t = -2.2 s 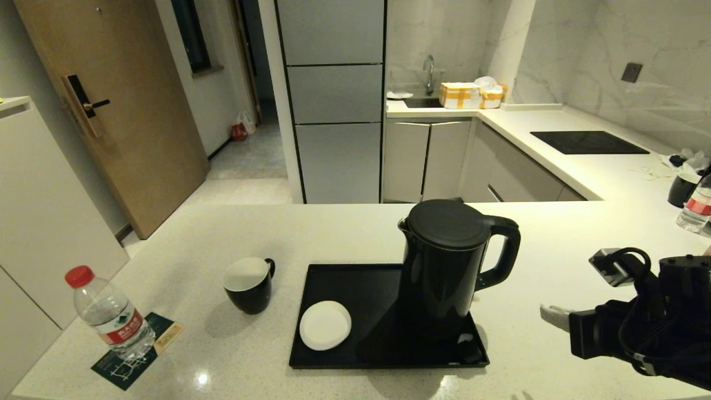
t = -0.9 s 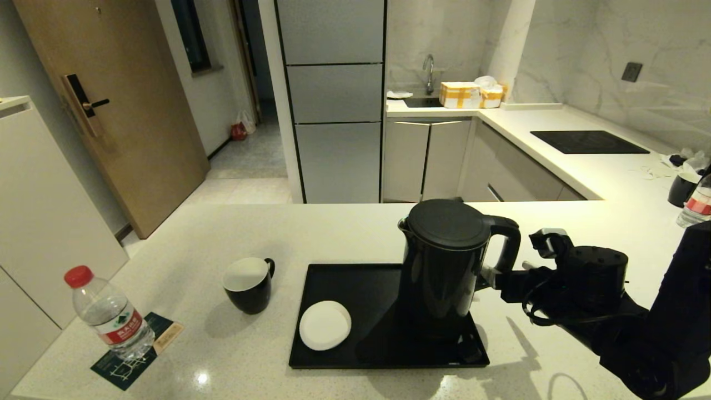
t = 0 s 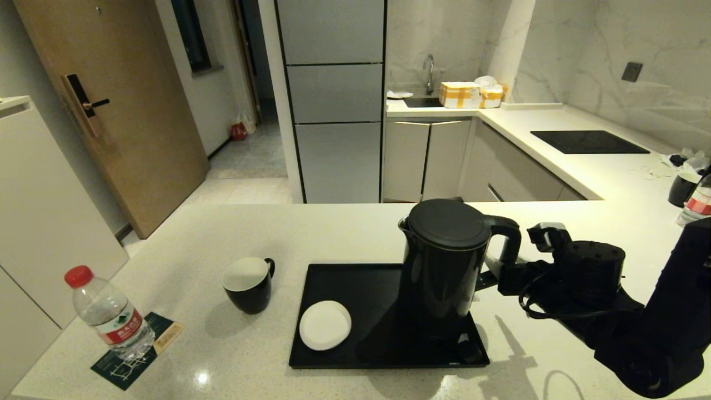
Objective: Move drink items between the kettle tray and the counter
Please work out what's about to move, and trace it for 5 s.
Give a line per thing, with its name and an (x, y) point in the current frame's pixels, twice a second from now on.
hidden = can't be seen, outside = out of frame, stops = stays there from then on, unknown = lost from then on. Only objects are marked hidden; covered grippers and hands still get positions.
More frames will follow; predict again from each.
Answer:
black electric kettle: (447, 267) (454, 267) (463, 254) (472, 240) (510, 226) (540, 236) (540, 237) (530, 237) (527, 238) stops
robot's right gripper: (508, 261) (506, 263) (506, 256) (520, 228) (567, 219) (606, 237) (596, 236) (577, 239) (575, 255) stops

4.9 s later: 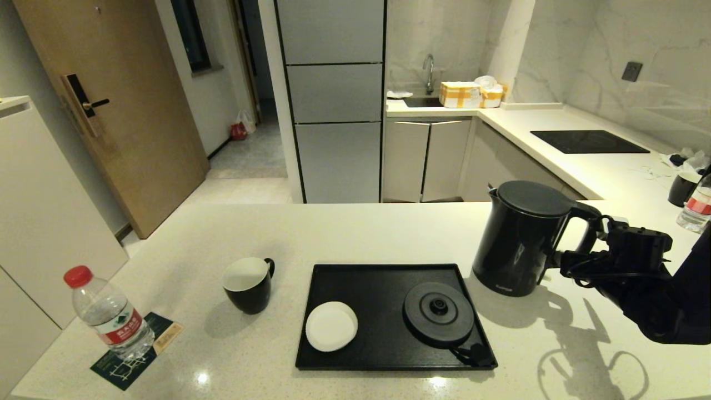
robot's right gripper: (573, 255) (577, 257) (590, 259) (632, 248) outside outside outside outside outside outside (629, 305)

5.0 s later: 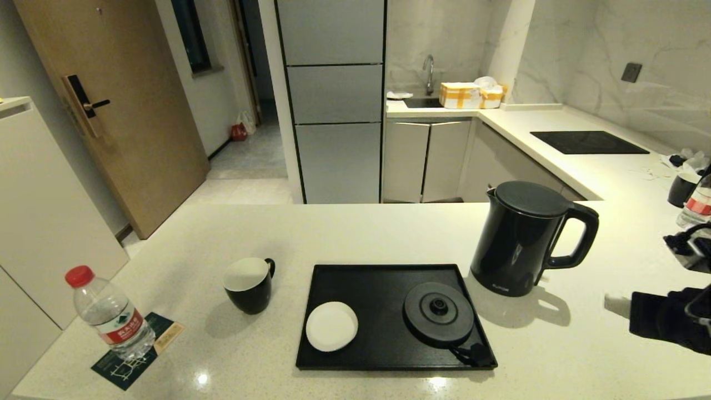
black electric kettle: (523, 237) (523, 237) (523, 237) (523, 237) (523, 237) (524, 237) (530, 237) (532, 238) (524, 243) (508, 235) (464, 250)
robot's right gripper: (629, 305) (601, 275) (595, 266) (585, 254) (585, 250) (584, 249) (583, 248) (582, 249) (576, 240) (562, 221) (514, 229)

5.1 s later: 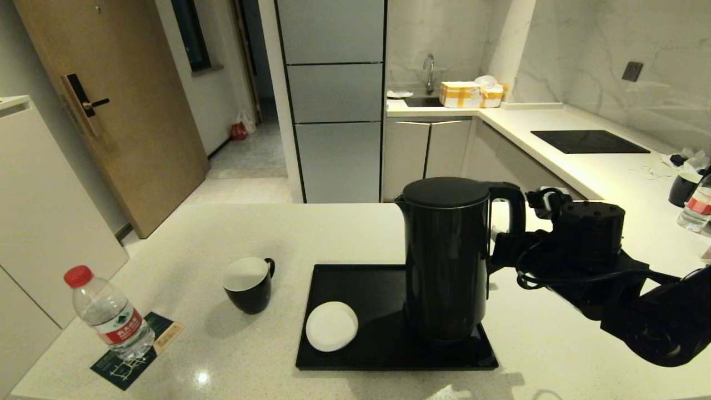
black electric kettle: (451, 256) (446, 266) (447, 266) (453, 268) (450, 267) (450, 267) (451, 267) (451, 268) (451, 270) (458, 268) (451, 269)
robot's right gripper: (505, 235) (496, 248) (498, 259) (511, 266) (504, 264) (501, 267) (503, 274) (506, 278) (509, 280) (511, 282) (508, 276)

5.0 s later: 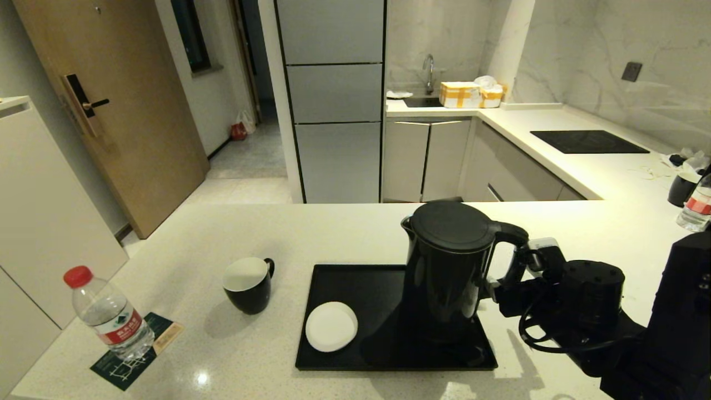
robot's right gripper: (508, 276) (508, 274) (519, 275) (557, 280) (679, 275) outside outside outside outside stops

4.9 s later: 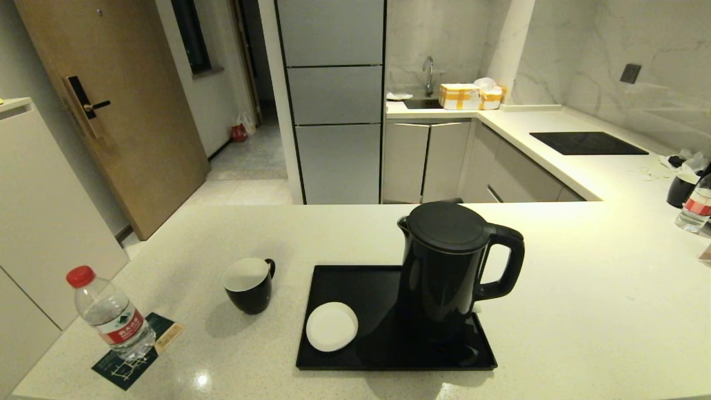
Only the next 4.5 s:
robot's left gripper: outside (55, 395) (128, 368) (143, 365) (95, 357) (66, 332) (69, 322) (92, 321) (109, 320) (120, 317)

